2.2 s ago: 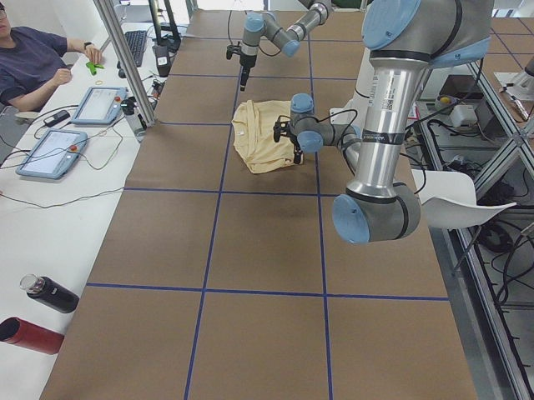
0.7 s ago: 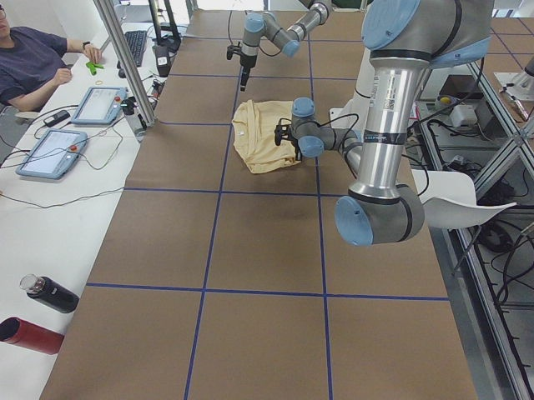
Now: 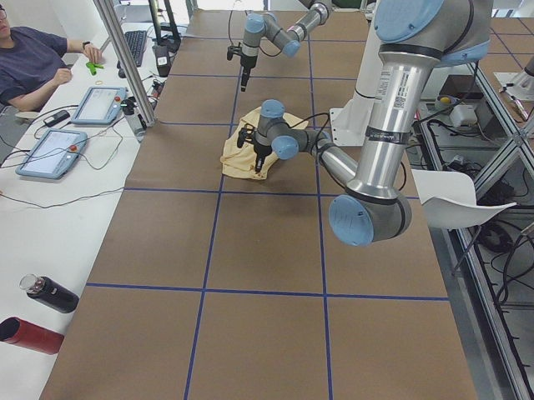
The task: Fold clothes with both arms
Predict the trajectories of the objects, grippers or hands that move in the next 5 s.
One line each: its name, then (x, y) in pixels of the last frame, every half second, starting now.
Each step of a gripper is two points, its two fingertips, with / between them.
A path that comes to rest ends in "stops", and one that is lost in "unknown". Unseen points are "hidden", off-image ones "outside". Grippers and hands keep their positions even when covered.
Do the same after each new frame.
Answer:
yellow shirt: (260, 145) (239, 150) (226, 156) (220, 159) (220, 159) (220, 158) (220, 158) (220, 158) (220, 158) (223, 156) (231, 150)
robot's left gripper: (256, 171)/(256, 171) (211, 168)/(211, 168) (179, 168)/(179, 168) (159, 177)/(168, 171) (169, 174)/(183, 161) (181, 169)/(193, 155) stops
robot's right gripper: (243, 91)/(245, 82) (243, 91)/(246, 82) (243, 91)/(245, 82) (243, 92)/(245, 83) (240, 107)/(245, 97) (241, 125)/(248, 116) (241, 129)/(245, 123) (241, 131)/(244, 126) (242, 132)/(244, 128) (243, 133)/(244, 130) (245, 130)/(245, 130)

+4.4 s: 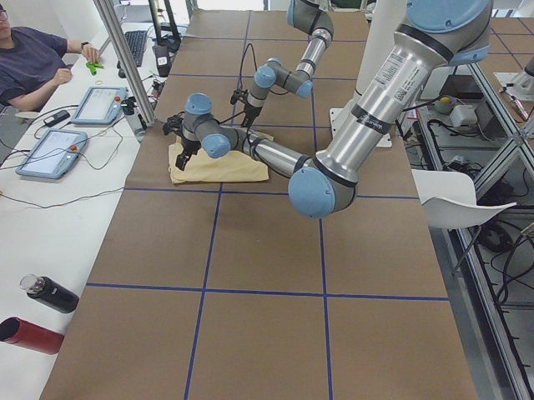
yellow shirt: (220, 158) (229, 152) (237, 145) (248, 136) (255, 129) stops
robot's right gripper: (242, 133)/(245, 129) (244, 131)/(244, 131) (253, 121)/(253, 121) (270, 105)/(270, 105) (277, 99)/(277, 98) (276, 100)/(278, 93) (270, 115)/(273, 104) (275, 117)/(276, 112) (279, 119)/(279, 115) (280, 118)/(280, 115) (280, 106)/(280, 106)

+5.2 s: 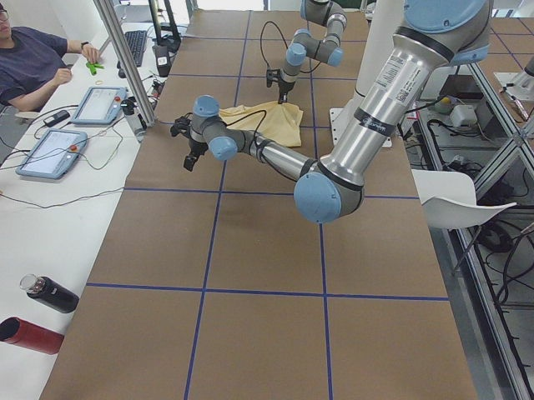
robot's left gripper: (190, 170)/(202, 155) (190, 170)/(202, 155) (190, 170)/(202, 155) (192, 170)/(204, 155) (196, 170)/(207, 155) (197, 171)/(208, 156) (197, 171)/(208, 156) (203, 165)/(212, 149) (246, 148)/(250, 131) (282, 141)/(282, 125) (295, 143)/(294, 133)
robot's right gripper: (280, 103)/(280, 103) (278, 104)/(278, 97) (265, 106)/(265, 94) (248, 115)/(249, 101) (244, 117)/(243, 102) (242, 112)/(239, 99) (239, 102)/(235, 89) (242, 92)/(239, 78) (255, 83)/(255, 72) (266, 85)/(266, 75) (268, 85)/(268, 76)

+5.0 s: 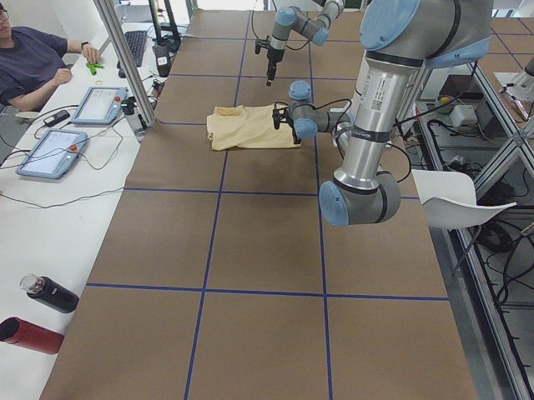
robot's right gripper: (268, 85)/(268, 76) (268, 85)/(268, 76) (269, 86)/(269, 77) (269, 86)/(269, 77) (269, 86)/(269, 77) (270, 87)/(270, 78) (276, 94)/(277, 85) (280, 104)/(283, 96) (278, 110)/(281, 102) (279, 110)/(280, 104) (280, 108)/(280, 108)

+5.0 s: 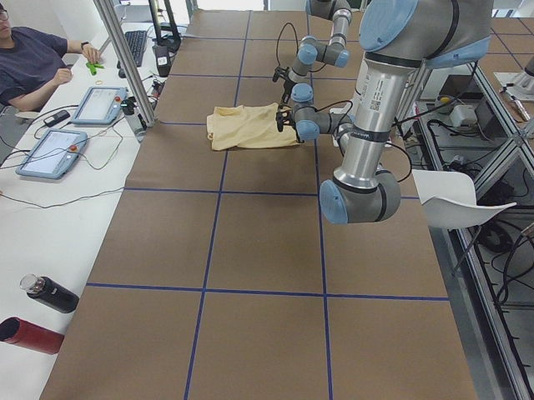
yellow shirt: (255, 127) (255, 126) (268, 121) (282, 116) (279, 119) (274, 120) (269, 121) (265, 122) stops
robot's left gripper: (299, 141)/(299, 141) (299, 137)/(299, 137) (308, 121)/(308, 121) (324, 107)/(324, 107) (317, 113)/(317, 112) (297, 113)/(296, 113) (276, 113)/(276, 113) (258, 123)/(258, 123) (249, 132)/(249, 132) (243, 136)/(244, 126) (237, 142)/(242, 127)
robot's right gripper: (280, 108)/(280, 108) (281, 104)/(281, 104) (296, 95)/(296, 95) (308, 87)/(308, 87) (301, 90)/(301, 90) (285, 91)/(285, 91) (271, 90)/(271, 90) (262, 93)/(262, 93) (258, 98)/(258, 98) (253, 101)/(254, 95) (259, 105)/(263, 94)

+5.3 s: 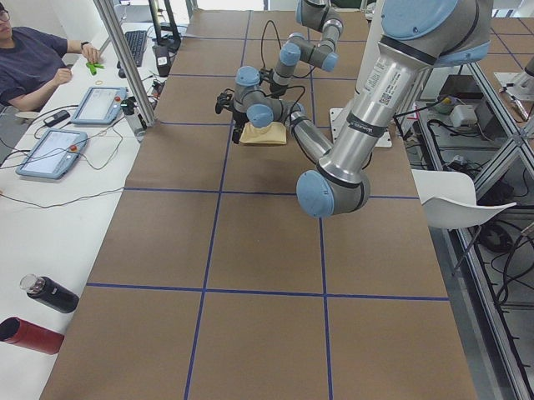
robot's left gripper: (236, 143)/(242, 128) (236, 143)/(242, 128) (236, 143)/(242, 128) (236, 143)/(242, 128) (236, 143)/(242, 128) (240, 145)/(246, 130) (237, 155)/(247, 140) (222, 190)/(237, 175) (216, 231)/(231, 211) (231, 268)/(243, 242) (258, 282)/(265, 253)
robot's right gripper: (268, 114)/(272, 102) (266, 121)/(270, 110) (255, 114)/(256, 109) (235, 108)/(236, 104) (230, 103)/(231, 91) (233, 85)/(234, 75) (244, 58)/(243, 47) (259, 30)/(255, 21) (276, 9)/(273, 1) (284, 4)/outside (282, 3)/outside

